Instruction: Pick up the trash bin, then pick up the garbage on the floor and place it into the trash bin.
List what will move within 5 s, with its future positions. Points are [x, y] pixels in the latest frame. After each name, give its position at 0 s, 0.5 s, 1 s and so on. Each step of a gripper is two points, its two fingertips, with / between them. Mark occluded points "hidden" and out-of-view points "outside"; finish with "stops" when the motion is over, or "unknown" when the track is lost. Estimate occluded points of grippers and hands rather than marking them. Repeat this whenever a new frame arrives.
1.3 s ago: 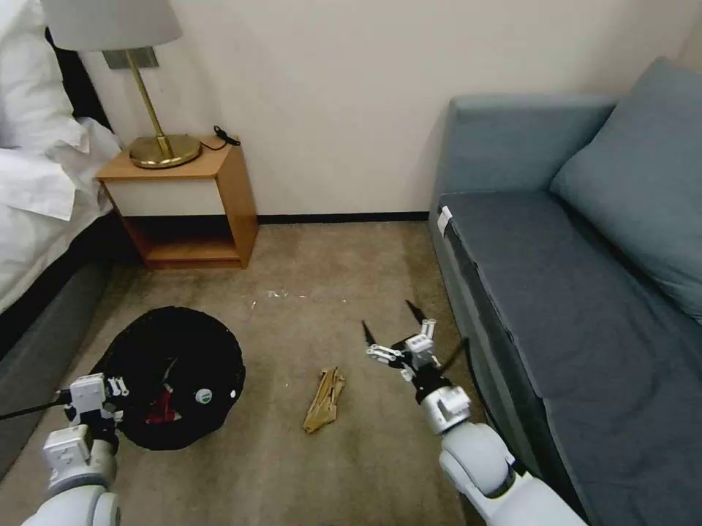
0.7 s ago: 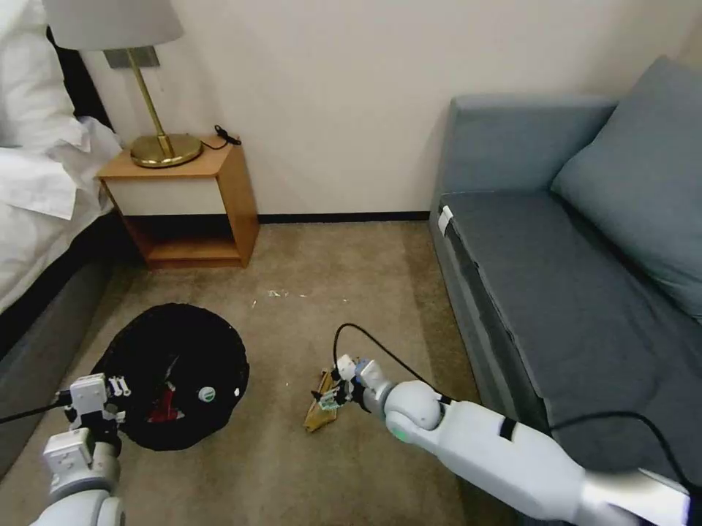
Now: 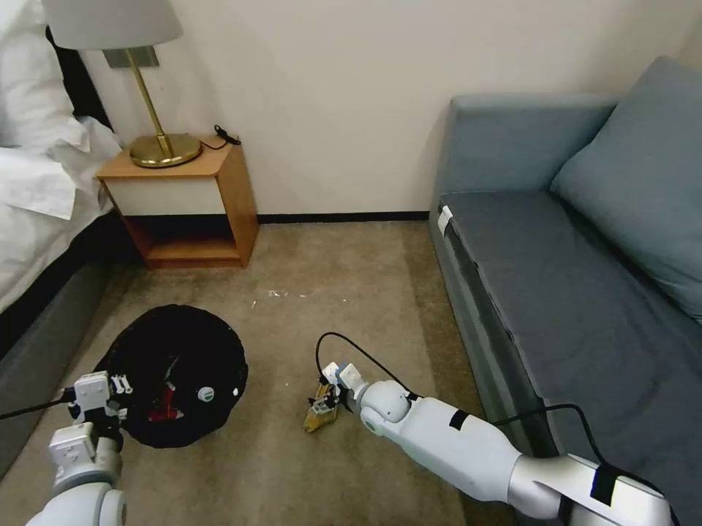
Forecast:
trash bin with black liner: [172, 376] [176, 375] [177, 375] [179, 374] [191, 375] [213, 373] [217, 367] [194, 368] [178, 376] [172, 383] [170, 386]
crumpled brown paper: [324, 401] [326, 401] [328, 397] [320, 367] [280, 324] [226, 338] [220, 361] [203, 360] [195, 372] [190, 378] hidden
robot's left gripper: [114, 358]/[117, 358] [117, 358]/[120, 357] [117, 358]/[121, 357] [121, 358]/[125, 357] [131, 358]/[134, 357] [153, 354]/[155, 353] [162, 351]/[164, 351] [128, 356]/[131, 354] [113, 400]/[115, 397] [107, 419]/[124, 398] [60, 356]/[114, 328]
robot's right gripper: [335, 372]/[308, 398] [339, 382]/[321, 401] [333, 392]/[330, 395] [329, 357]/[329, 357] [294, 313]/[294, 313] [240, 334]/[240, 334] [244, 339]/[235, 350] [325, 266]/[292, 287] [465, 245]/[411, 259] [554, 326]/[487, 320] [555, 336]/[486, 329]

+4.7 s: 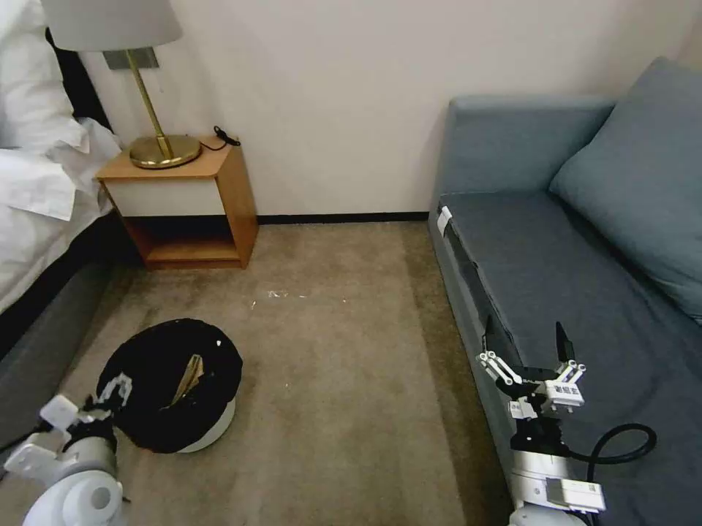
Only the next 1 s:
robot's left gripper: [93, 400]/[122, 371] [80, 344]/[142, 328] [145, 332]/[206, 327]
robot's right gripper: [558, 327]/[491, 320] [548, 350]/[480, 345] [598, 329]/[518, 324]

